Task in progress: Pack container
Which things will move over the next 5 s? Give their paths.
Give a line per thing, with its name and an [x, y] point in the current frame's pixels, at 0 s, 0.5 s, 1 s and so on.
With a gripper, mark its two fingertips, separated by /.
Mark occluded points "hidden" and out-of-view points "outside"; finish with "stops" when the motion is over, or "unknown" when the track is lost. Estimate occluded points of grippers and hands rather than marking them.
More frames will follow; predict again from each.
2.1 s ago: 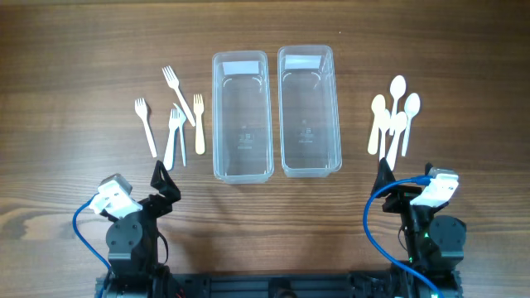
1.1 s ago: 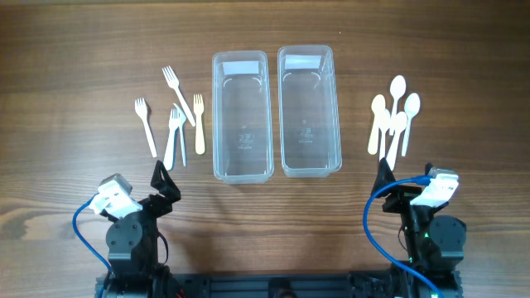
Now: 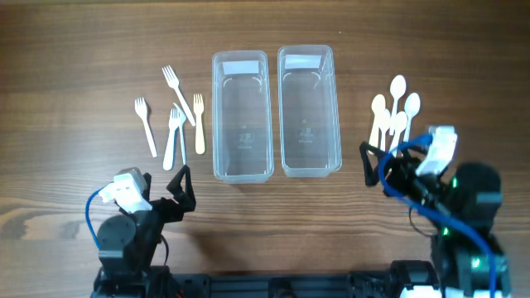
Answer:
yellow plastic spoon: [376, 123] [376, 123] [376, 123] [376, 123] [367, 114] [346, 90] [327, 82] [311, 98] [295, 114] [289, 120] [289, 120]
left gripper: [147, 174]/[186, 166] [172, 116]/[187, 147] [178, 118]/[190, 149] stops
right gripper: [364, 144]/[396, 151] [361, 118]/[386, 124] [366, 121]/[393, 126] [366, 122]/[387, 126] [358, 121]/[372, 123] [339, 103]/[350, 105] [334, 98]/[345, 100] [351, 111]/[367, 114] [367, 123]/[389, 128] [374, 134]/[396, 138] [376, 141]/[391, 143]

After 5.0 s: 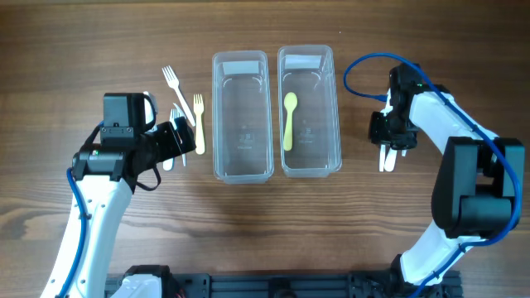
white plastic spoon: [383, 137] [376, 113] [324, 130] [310, 139] stops
wide-handled white plastic spoon: [396, 140] [396, 140] [396, 140] [396, 140] [396, 140] [396, 140] [395, 143] [394, 146] [373, 146] [339, 144] [312, 142]
right gripper: [376, 141]/[391, 143] [370, 126]/[378, 127] [319, 137]/[328, 139] [303, 129]/[321, 131] [393, 126]/[416, 132] [389, 141]/[406, 146] [390, 141]/[403, 145] [390, 141]/[400, 144] [376, 129]/[387, 133] [353, 109]/[367, 114] [344, 94]/[361, 103]

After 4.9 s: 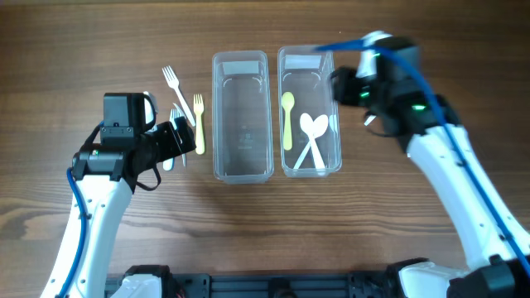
white plastic spoon: [389, 99] [389, 99] [389, 99] [389, 99] [389, 99] [391, 107] [337, 68] [303, 110] [298, 123] stops
right gripper: [335, 93]/[351, 99] [383, 101]/[402, 120] [385, 103]/[406, 123] [389, 91]/[408, 109] [386, 92]/[399, 104] [384, 106]/[393, 113] [330, 84]/[338, 87] [298, 96]/[314, 98] [371, 101]/[393, 109] [408, 110]/[429, 117] [405, 126]/[420, 130]

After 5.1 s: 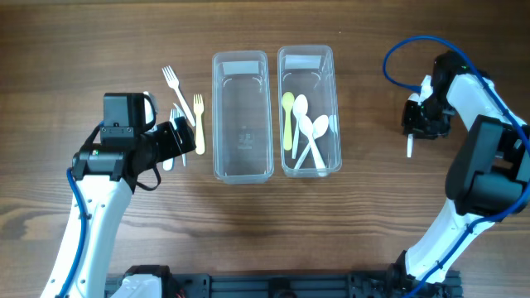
white plastic spoon: [412, 122] [401, 109] [354, 89] [300, 109] [298, 118] [295, 128] [293, 134] stops
white plastic fork: hidden hidden hidden hidden hidden hidden [146, 125] [146, 125] [154, 121] [180, 109] [206, 97]
left gripper: [178, 118]/[190, 149] [178, 118]/[190, 149] [178, 118]/[190, 149] [170, 119]/[186, 143] [146, 120]/[174, 127] [122, 122]/[161, 110] [111, 123]/[153, 105] [121, 123]/[156, 115] [134, 120]/[164, 113] [166, 111]/[188, 106] [199, 101]/[212, 100]
right gripper: [405, 128]/[419, 132] [395, 119]/[403, 121] [349, 103]/[357, 106] [313, 112]/[324, 116] [353, 102]/[370, 108] [393, 91]/[417, 100] [420, 84]/[447, 94] stops

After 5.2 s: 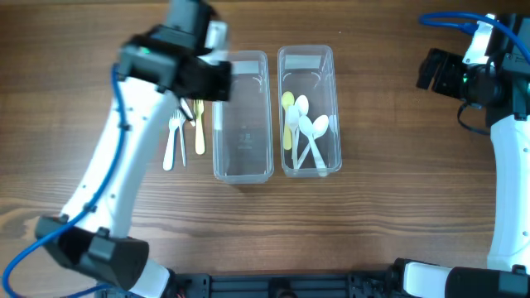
white plastic fork: [219, 92] [255, 123] [257, 132] stops
light blue plastic fork: [171, 138] [171, 138] [171, 138] [171, 138] [170, 141] [169, 145] [166, 124] [253, 116] [257, 128] stops
white plastic fork: [181, 133] [181, 133] [181, 133] [181, 133] [188, 128] [196, 122] [200, 119] hidden [200, 119] stops
left gripper: [214, 97]/[223, 97] [252, 118]/[259, 118] [172, 108]/[196, 103] [157, 136]/[183, 130] [158, 143]/[178, 140] [163, 146]/[174, 145] [161, 127]/[170, 126] [249, 119]/[258, 119] [225, 101]/[247, 100] [193, 103]/[216, 95] [161, 105]/[183, 92]

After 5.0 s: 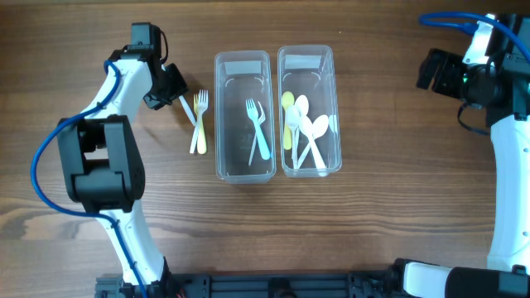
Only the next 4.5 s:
white plastic fork: [179, 94] [177, 100] [185, 102] [228, 92] [256, 124] [261, 128] stops
left gripper: [161, 105]/[183, 92] [167, 108]/[182, 101] [182, 108]/[190, 106] [224, 101]/[232, 101] [251, 123]/[260, 123] [192, 112]/[210, 108] [178, 110]/[200, 108] [190, 117]/[210, 116] [188, 116]/[209, 115] [191, 119]/[202, 120]

